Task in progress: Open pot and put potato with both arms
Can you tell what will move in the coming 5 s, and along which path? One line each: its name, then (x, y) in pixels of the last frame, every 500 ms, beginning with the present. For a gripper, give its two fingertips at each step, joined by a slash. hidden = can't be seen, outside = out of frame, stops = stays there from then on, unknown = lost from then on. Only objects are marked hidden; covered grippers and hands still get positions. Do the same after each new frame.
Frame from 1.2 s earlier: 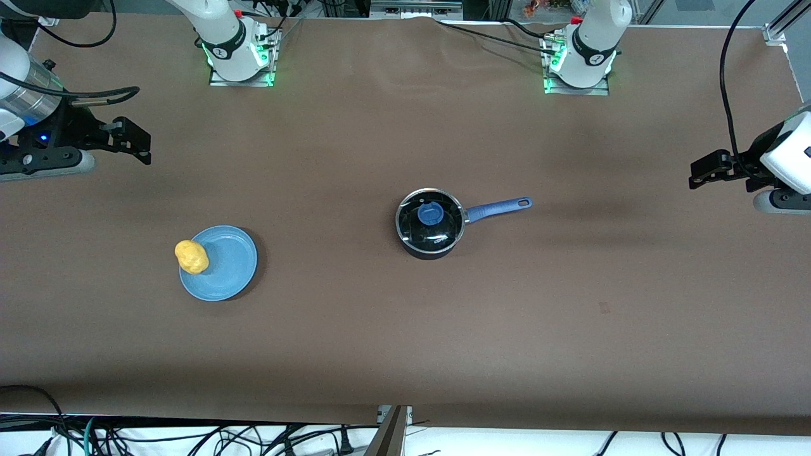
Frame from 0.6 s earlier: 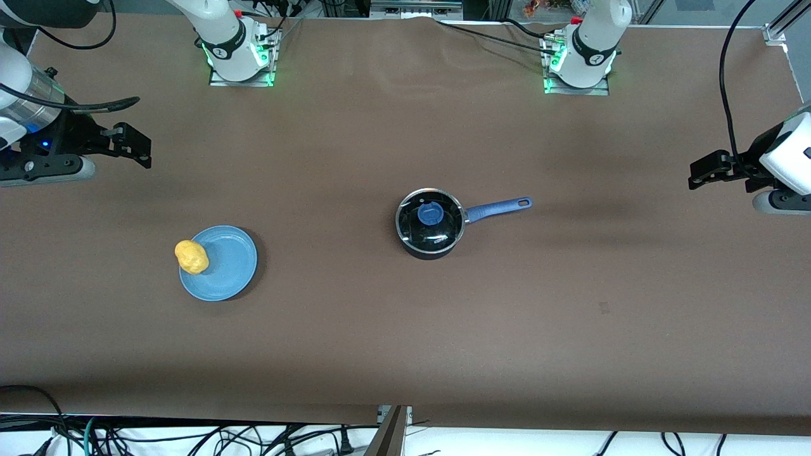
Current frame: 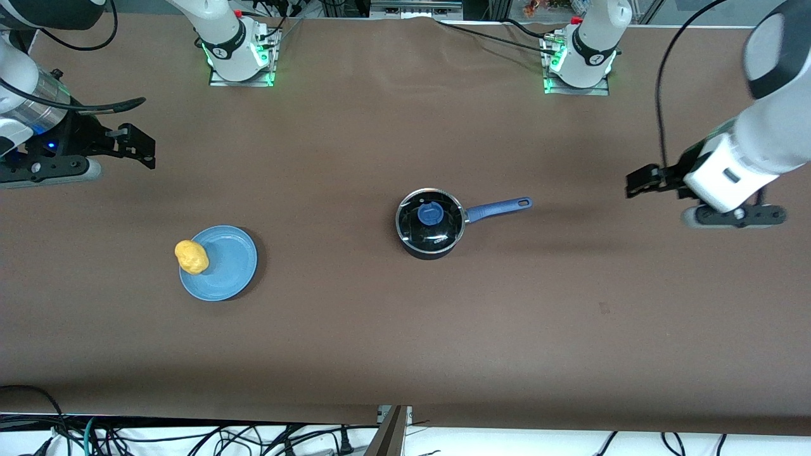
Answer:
yellow potato: (191, 256) (191, 256) (191, 256) (191, 256) (191, 256) (191, 256) (193, 256) (194, 256) (196, 255) (254, 233) (324, 208)
glass lid with blue knob: (430, 219) (430, 219) (430, 219) (430, 219) (430, 219) (430, 219) (430, 219) (430, 219) (432, 219) (499, 238) (580, 261)
robot's left gripper: (626, 194)/(674, 194) (508, 226)/(549, 216) (451, 246)/(487, 234) (430, 240)/(464, 228) (422, 235)/(456, 222) (416, 228)/(449, 215) (418, 227)/(447, 216) (421, 227)/(443, 219) (422, 227)/(442, 219) (462, 245)/(484, 239) (572, 262)/(596, 263)
robot's right gripper: (98, 170)/(151, 165) (95, 172)/(148, 167) (103, 181)/(155, 175) (122, 183)/(172, 177) (157, 220)/(199, 208) (168, 246)/(203, 229) (177, 265)/(209, 246) (181, 272)/(209, 254) (188, 268)/(208, 256) (219, 253)/(241, 245) (313, 221)/(335, 222)

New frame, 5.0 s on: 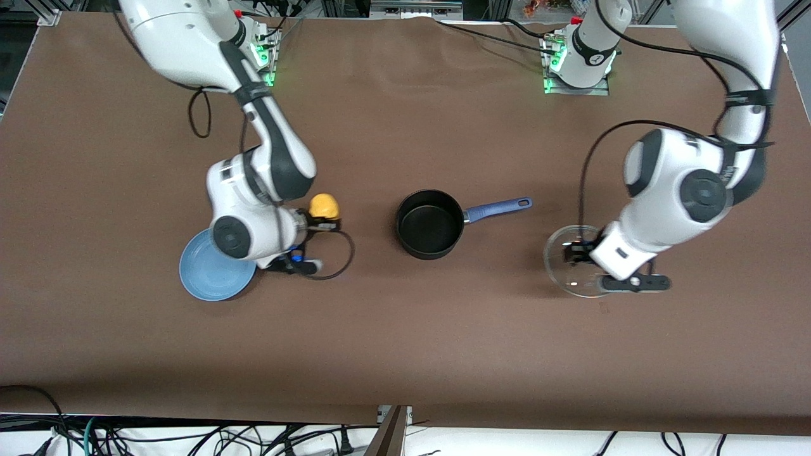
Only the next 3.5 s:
yellow potato: (324, 208) (412, 192) (431, 218) (433, 224) stops
glass lid with blue knob: (580, 261) (657, 257) (664, 254) stops
robot's left gripper: (572, 262)/(596, 263) (653, 256)/(675, 259) (661, 257)/(683, 259) (660, 256)/(692, 259) (688, 240)/(727, 243) (699, 198)/(748, 197) (689, 186)/(739, 186) (685, 186)/(735, 187)
robot's right gripper: (313, 221)/(335, 222) (396, 201)/(417, 208) (408, 203)/(436, 215) (344, 215)/(378, 228) (233, 199)/(275, 204) (146, 152)/(192, 152) (126, 144)/(174, 142) (122, 155)/(171, 153)

